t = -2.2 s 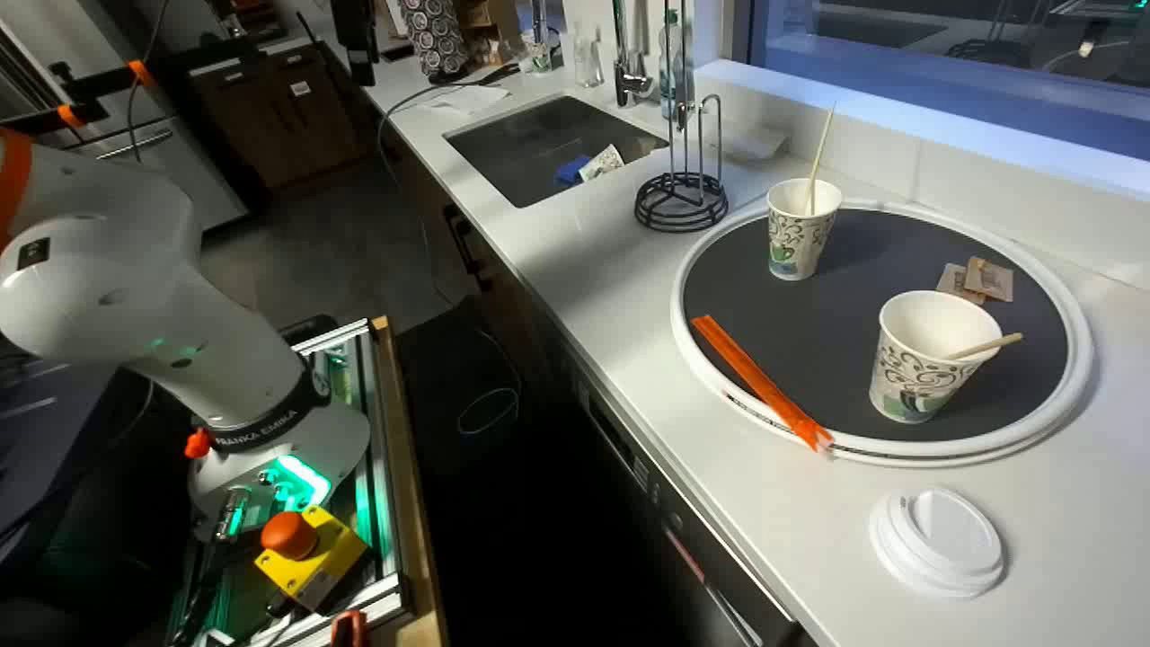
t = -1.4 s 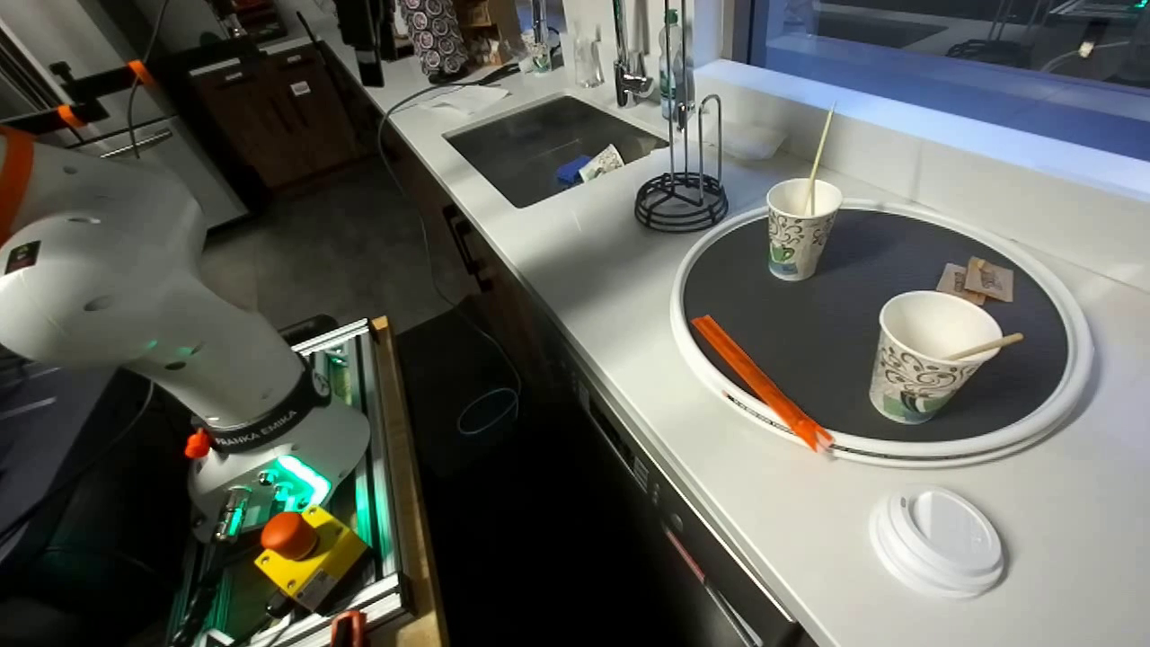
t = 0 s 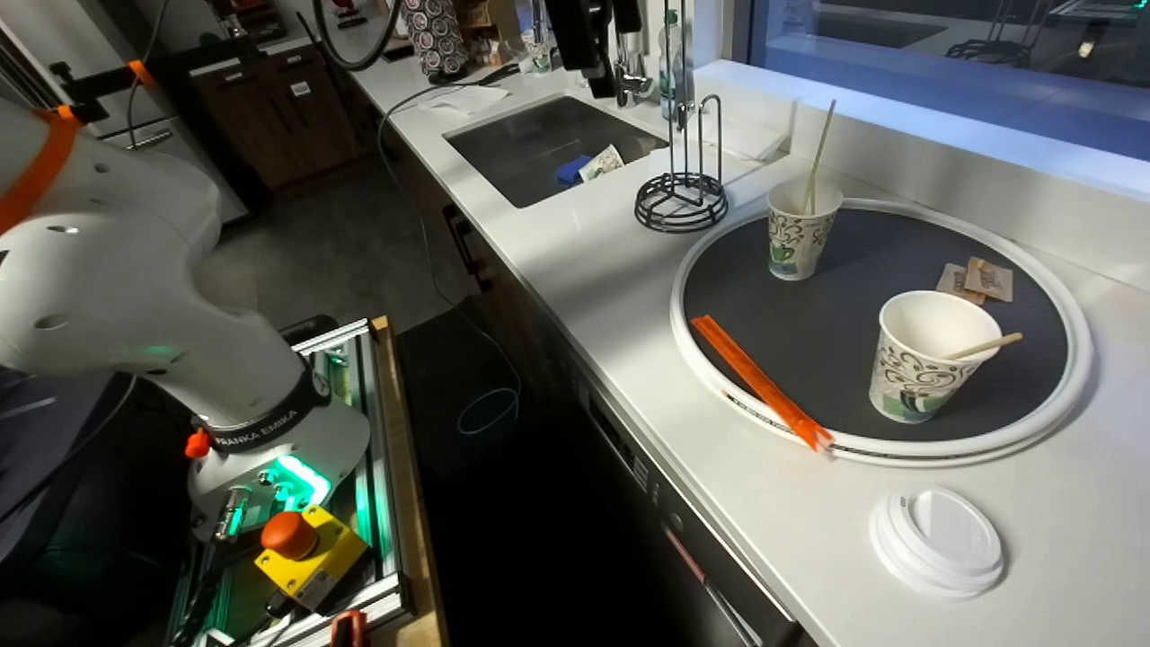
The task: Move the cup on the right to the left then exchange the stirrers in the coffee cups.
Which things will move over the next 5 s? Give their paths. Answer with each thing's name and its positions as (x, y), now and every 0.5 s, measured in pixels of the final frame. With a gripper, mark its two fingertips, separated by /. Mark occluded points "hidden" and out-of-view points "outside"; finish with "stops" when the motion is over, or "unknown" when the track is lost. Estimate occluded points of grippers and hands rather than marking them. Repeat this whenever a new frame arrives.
patterned paper coffee cup: (929, 354) (929, 354) (929, 354) (929, 354) (929, 354) (929, 354) (929, 354) (929, 354) (931, 352) (907, 324) (883, 296)
wooden stirrer: (958, 356) (958, 356) (958, 356) (958, 356) (958, 356) (958, 356) (958, 356) (958, 356) (963, 363) (939, 330) (916, 296)
gripper: (608, 97)/(630, 37) (705, 133)/(736, 65) (804, 195)/(823, 124) (815, 196)/(833, 125) (889, 240)/(885, 170) (938, 272)/(905, 208) (948, 306)/(907, 244) (935, 318)/(913, 284) (922, 311)/(920, 307) (924, 266)/(922, 263) (880, 228)/(878, 226)

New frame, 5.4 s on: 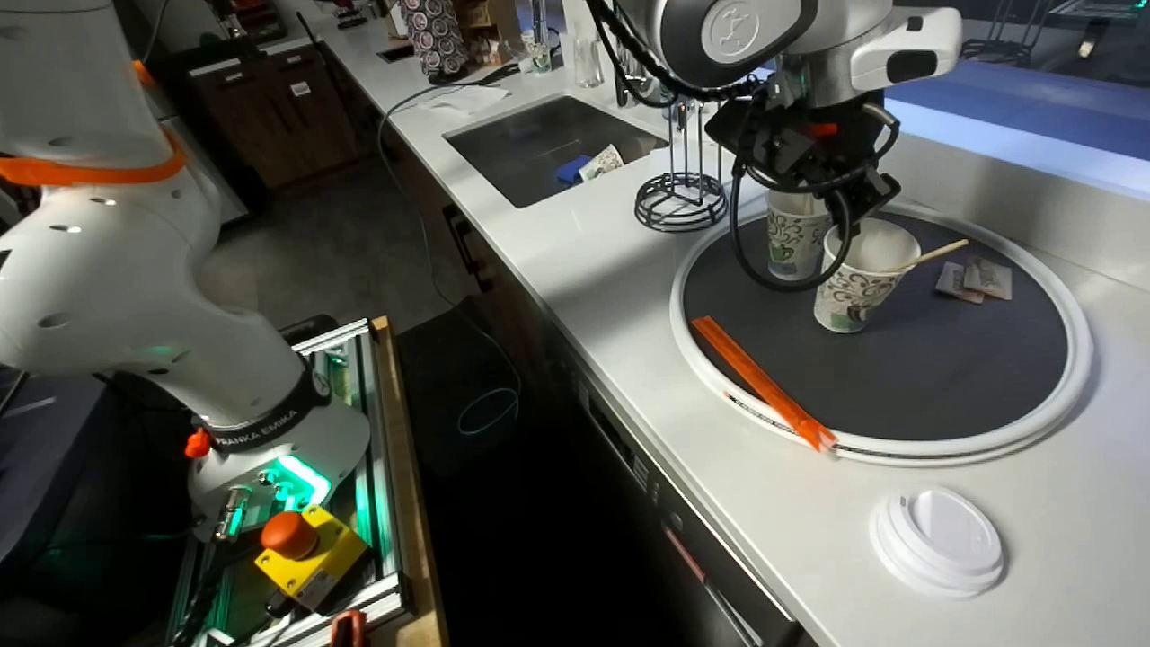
patterned paper coffee cup: (864, 273) (858, 275) (852, 276) (850, 277) (850, 277) (850, 277) (850, 277) (850, 277) (844, 279) (810, 293) (834, 301)
wooden stirrer: (897, 270) (888, 268) (880, 267) (877, 266) (877, 266) (877, 266) (877, 266) (877, 266) (874, 268) (857, 279) (863, 271)
gripper: (849, 238)/(846, 236) (846, 246)/(832, 237) (861, 248)/(818, 221) (883, 224)/(825, 192) (922, 188)/(860, 153) (994, 196)/(935, 142) (951, 237)/(916, 169) (920, 259)/(900, 193) (917, 255)/(910, 230) (928, 241)/(927, 236) (939, 230)/(937, 225)

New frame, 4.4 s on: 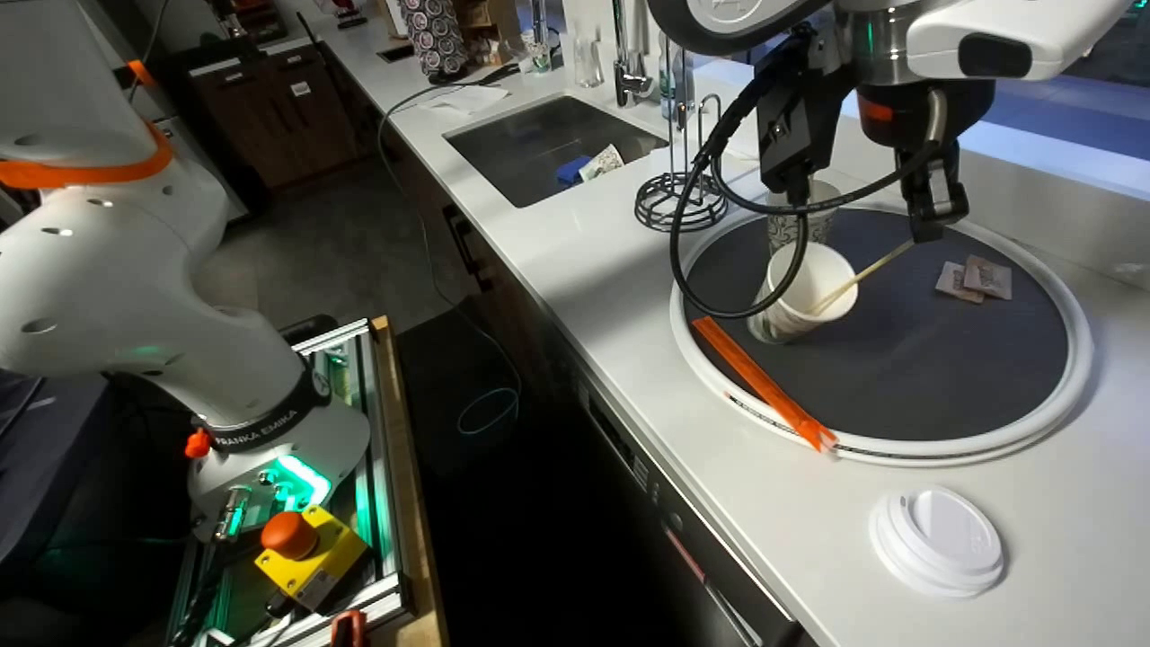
patterned paper coffee cup: (805, 291) (832, 301) (836, 298) (832, 292) (818, 286) (779, 296) stops
wooden stirrer: (855, 280) (862, 274) (866, 256) (855, 240) (839, 235) (826, 246) (819, 248) (827, 234) (864, 153) (892, 78) (869, 80)
gripper: (927, 241)/(925, 236) (936, 234)/(935, 229) (944, 209)/(942, 204) (931, 182)/(928, 178) (907, 182)/(905, 177) (899, 182)/(896, 177) (891, 186)/(888, 182) (900, 166)/(897, 162) (948, 54)/(944, 50) outside outside

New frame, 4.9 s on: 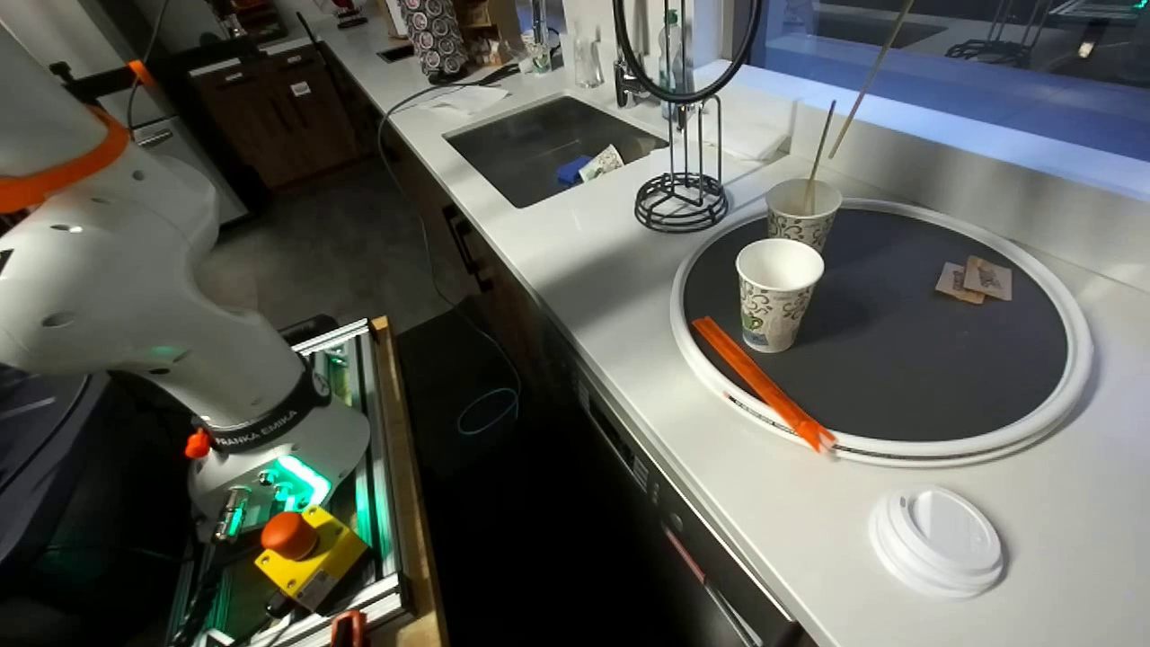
wooden stirrer: (877, 67) (848, 119) (834, 160) (845, 189) (846, 190) (846, 190) (846, 190) (846, 191) (848, 193) (849, 195) (825, 184)
wooden stirrer: (812, 183) (812, 183) (812, 183) (819, 182) (819, 182) (819, 182) (819, 182) (819, 181) (816, 170) (812, 159) (812, 152)
gripper: outside (900, 34)/(897, 31) (882, 86)/(879, 83) (880, 102)/(856, 81) (877, 99)/(836, 66) (841, 105)/(795, 81) (839, 127)/(790, 104) (850, 133)/(815, 118) (843, 127)/(838, 125) (853, 105)/(850, 103) (856, 92)/(853, 91)

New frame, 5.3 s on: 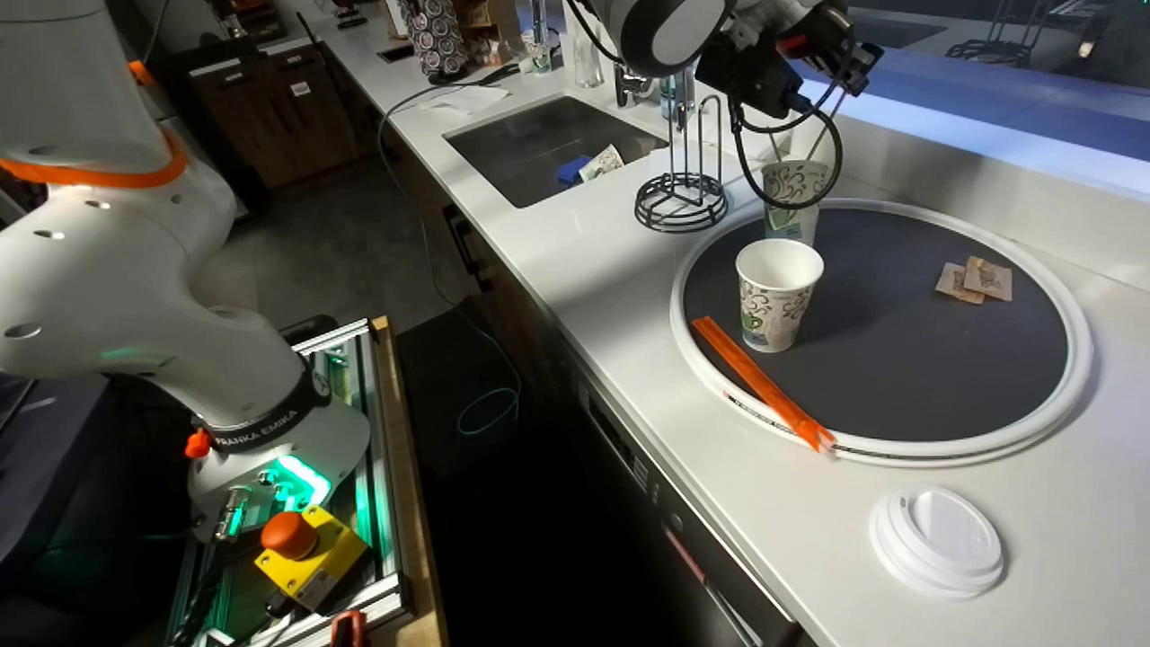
patterned paper coffee cup: (794, 207) (798, 218) (802, 226) stops
wooden stirrer: (814, 151) (823, 171) (833, 172) (856, 119) (898, 57) (927, 61) (924, 97) (879, 131) (846, 156) (844, 164) (860, 212)
gripper: (860, 89)/(856, 88) (881, 103)/(877, 102) (884, 112)/(880, 110) (913, 53)/(909, 51) outside outside outside (969, 58)/(964, 55) (917, 101)/(913, 98) (913, 107)/(910, 103) (904, 145)/(894, 133)

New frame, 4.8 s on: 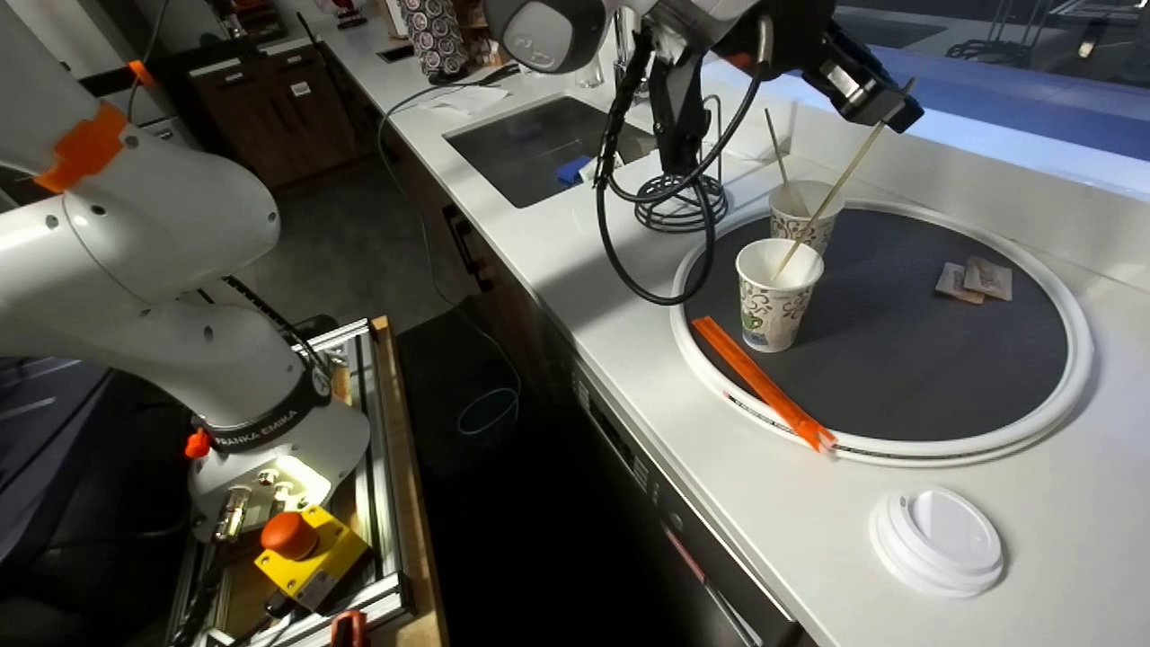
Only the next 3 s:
wooden stirrer: (843, 180) (882, 254) (857, 235) (829, 234) (802, 232) (782, 228) (791, 217)
gripper: (909, 125)/(906, 121) (908, 159)/(884, 128) (909, 156)/(868, 103) (890, 166)/(849, 111) (879, 160)/(834, 107) (872, 162)/(817, 115) (833, 170)/(780, 123)

